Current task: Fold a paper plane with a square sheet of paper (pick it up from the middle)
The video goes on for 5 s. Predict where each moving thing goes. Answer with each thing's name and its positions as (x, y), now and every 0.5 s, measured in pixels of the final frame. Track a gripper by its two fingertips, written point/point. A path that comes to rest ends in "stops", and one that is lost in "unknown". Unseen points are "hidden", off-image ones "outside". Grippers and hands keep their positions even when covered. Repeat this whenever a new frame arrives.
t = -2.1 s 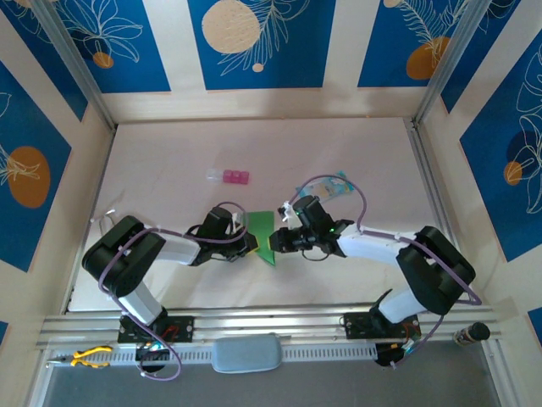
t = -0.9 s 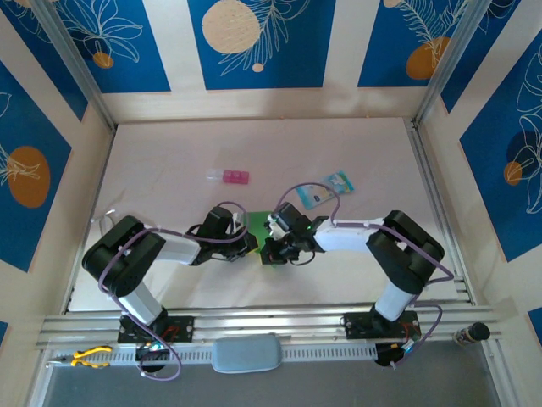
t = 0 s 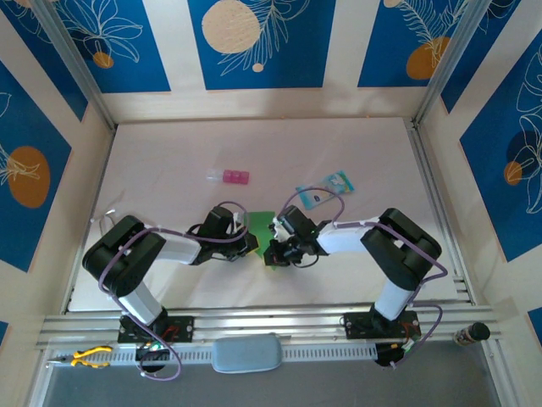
robot's left gripper: (259, 246)/(259, 246) (259, 246)/(260, 246) (267, 244)/(267, 244) (267, 244)/(267, 244) (266, 240)/(268, 240) (267, 247)/(268, 247) (256, 240)/(256, 240) (245, 234)/(246, 234) (260, 241)/(261, 240) stops
robot's right gripper: (266, 263)/(266, 263) (278, 273)/(278, 273) (279, 252)/(279, 252) (274, 252)/(274, 252) (275, 256)/(275, 256) (275, 256)/(275, 256) (276, 256)/(276, 256) (276, 256)/(276, 256) (276, 256)/(276, 256) (273, 254)/(273, 254) (267, 253)/(267, 253)

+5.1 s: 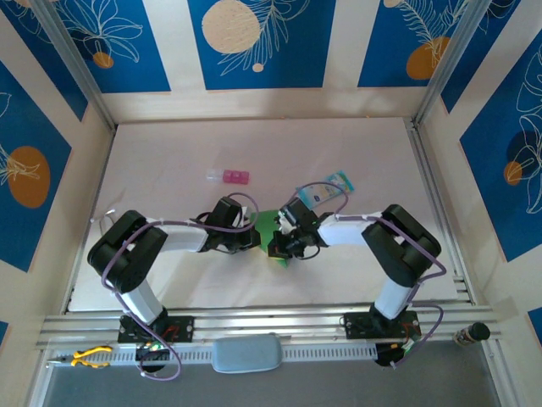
robot's left gripper: (260, 243)/(260, 243) (260, 243)/(260, 243) (259, 243)/(260, 242) (259, 242)/(259, 242) (254, 243)/(254, 243) (254, 242)/(254, 242) (251, 240)/(254, 239) (241, 234)/(247, 231) stops
robot's right gripper: (270, 255)/(270, 255) (264, 248)/(264, 248) (279, 262)/(279, 262) (290, 256)/(292, 256) (289, 247)/(298, 250) (281, 246)/(290, 246) (281, 239)/(290, 241) (279, 242)/(287, 244) (273, 238)/(278, 239) (273, 237)/(273, 237) (273, 233)/(273, 233)

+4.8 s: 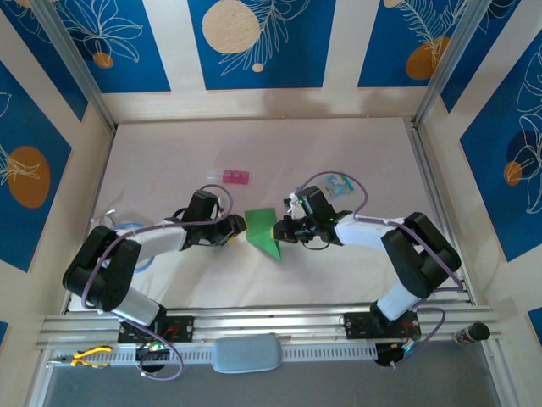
green folded paper: (263, 230) (263, 229) (264, 229) (262, 229) (254, 228) (245, 227) stops
robot's left gripper: (237, 234)/(245, 228) (242, 232)/(250, 226) (248, 230)/(252, 226) (249, 227)/(249, 227) (242, 223)/(243, 223) (235, 223)/(235, 223) (234, 224)/(235, 223) (233, 225)/(234, 223) (227, 231)/(233, 224) (231, 226)/(232, 226) (232, 225)/(232, 224)
robot's right gripper: (273, 234)/(273, 234) (273, 232)/(273, 232) (274, 232)/(274, 232) (275, 233)/(275, 233) (280, 233)/(287, 234) (256, 249)/(262, 242) (253, 248)/(259, 241) (255, 245)/(256, 244) (258, 245)/(258, 244) (260, 245)/(262, 242) (262, 244)/(264, 242)

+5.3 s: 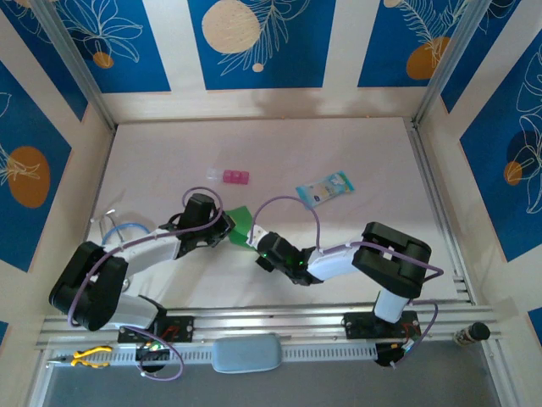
robot's left gripper: (232, 225)/(232, 224) (225, 225)/(232, 218) (221, 223)/(228, 216) (221, 227)/(227, 220) (231, 227)/(232, 226) (237, 229)/(238, 228) (232, 224)/(241, 215) (230, 231)/(241, 220) (234, 227)/(234, 227) stops

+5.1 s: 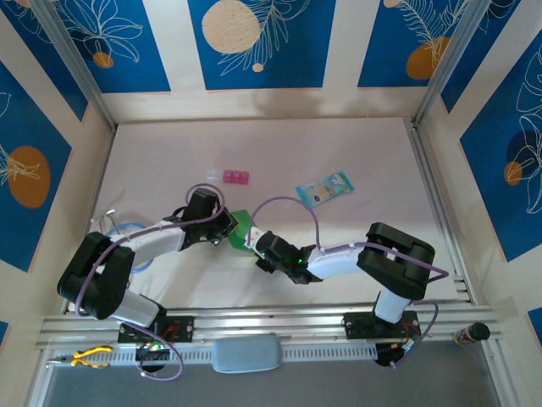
green folded paper: (243, 232) (242, 233) (243, 232) (245, 232) (247, 232) (250, 232) (252, 231) stops
robot's left gripper: (235, 225)/(235, 224) (235, 224)/(235, 224) (225, 225)/(233, 215) (217, 226)/(225, 216) (228, 224)/(231, 220) (238, 224)/(240, 222) (251, 223)/(252, 222) (257, 224)/(258, 222) (252, 223)/(253, 221) (248, 226)/(250, 224) (245, 232)/(246, 232)

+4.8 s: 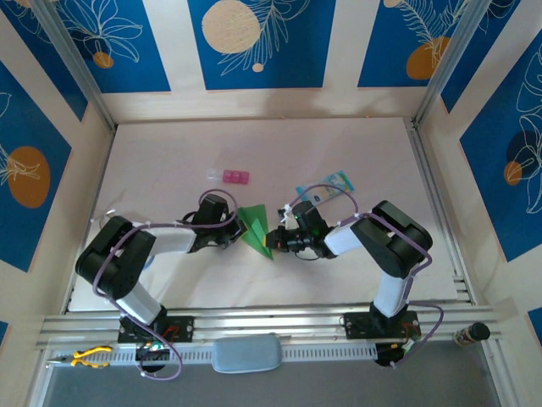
robot's left gripper: (245, 231)/(246, 230) (244, 233)/(245, 233) (241, 235)/(241, 234) (248, 225)/(248, 225) (257, 224)/(257, 224) stops
robot's right gripper: (265, 242)/(265, 242) (266, 242)/(266, 242) (265, 242)/(265, 242) (265, 242)/(265, 242) (265, 242)/(265, 242) (265, 242)/(265, 242) (266, 242)/(266, 242) (265, 242)/(265, 242) (268, 246)/(271, 247) (269, 250)/(270, 250) (270, 251)/(272, 252)

